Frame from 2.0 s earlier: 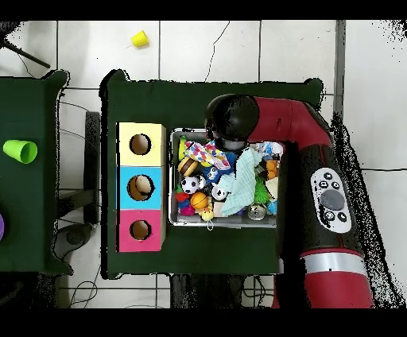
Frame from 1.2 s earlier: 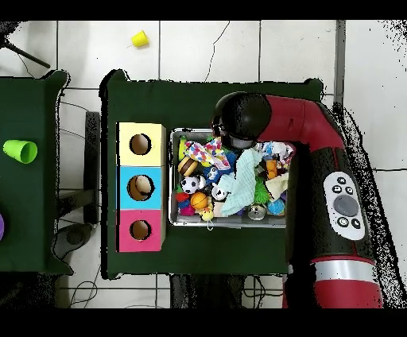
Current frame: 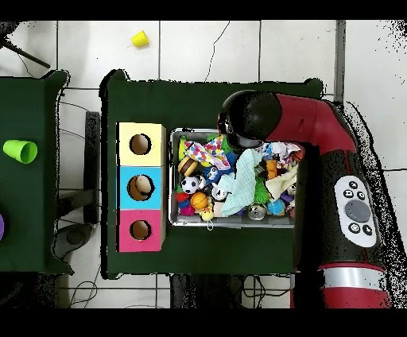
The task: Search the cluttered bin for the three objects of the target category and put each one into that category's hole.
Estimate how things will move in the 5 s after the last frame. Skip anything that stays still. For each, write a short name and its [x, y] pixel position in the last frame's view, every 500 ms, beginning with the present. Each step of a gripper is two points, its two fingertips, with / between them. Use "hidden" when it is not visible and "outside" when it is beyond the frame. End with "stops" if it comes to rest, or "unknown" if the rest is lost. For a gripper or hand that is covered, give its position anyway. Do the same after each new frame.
gripper: [239, 125]/[239, 125] [245, 125]/[245, 125] [252, 125]/[252, 125] [254, 125]/[254, 125] [255, 123]/[255, 123] [258, 118]/[258, 118] [259, 117]/[259, 117] [260, 117]/[260, 117] [259, 118]/[259, 118] stops

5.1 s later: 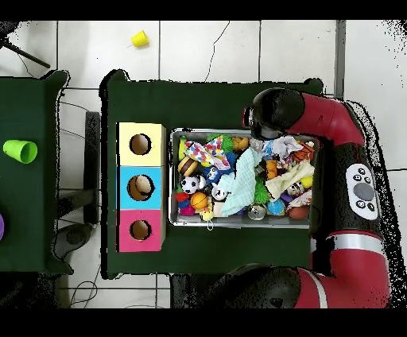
gripper: [256, 121]/[258, 121] [252, 121]/[265, 121] [253, 119]/[266, 120] [256, 116]/[269, 117] [257, 115]/[270, 116] [258, 114]/[271, 115] [259, 113]/[271, 114] [261, 111]/[274, 112] [260, 116]/[273, 117] [262, 125]/[275, 126] [262, 129]/[276, 130]

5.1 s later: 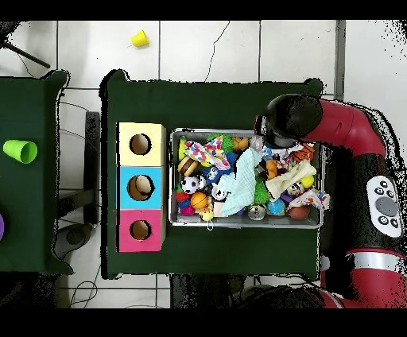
gripper: [263, 129]/[276, 130] [265, 130]/[278, 131] [262, 131]/[275, 132] [260, 131]/[273, 132] [257, 133]/[270, 134] [255, 135]/[268, 136] [254, 137]/[266, 138] [253, 137]/[265, 138] stops

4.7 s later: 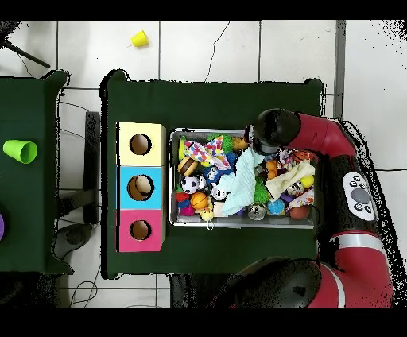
gripper: [250, 136]/[262, 137] [250, 136]/[262, 137] [256, 135]/[256, 135] [256, 135]/[256, 135] [258, 133]/[258, 133] [269, 121]/[269, 121] [274, 114]/[274, 114] [271, 115]/[271, 115] [255, 116]/[255, 116] [247, 110]/[247, 110] [244, 107]/[244, 107]

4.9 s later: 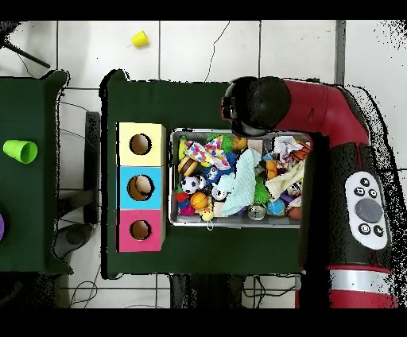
gripper: [244, 108]/[244, 108] [239, 105]/[239, 105] [233, 103]/[233, 103] [226, 99]/[226, 99] [220, 97]/[220, 97] [213, 99]/[213, 99] [205, 107]/[205, 107] [202, 108]/[202, 108] [197, 109]/[197, 109] [190, 110]/[190, 110] [181, 108]/[181, 108]

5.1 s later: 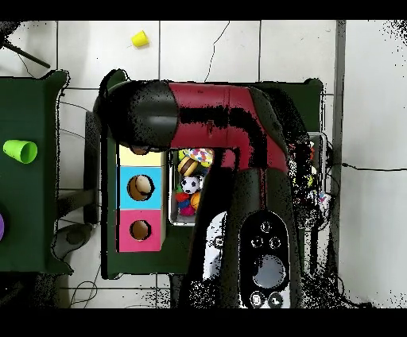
gripper: [181, 108]/[181, 108] [179, 109]/[179, 109] [181, 111]/[181, 111] [179, 112]/[179, 112] [171, 116]/[171, 116] [167, 119]/[167, 119] [166, 125]/[166, 125] [165, 124]/[165, 124] [193, 120]/[193, 120] [217, 125]/[217, 125] [219, 133]/[219, 133]

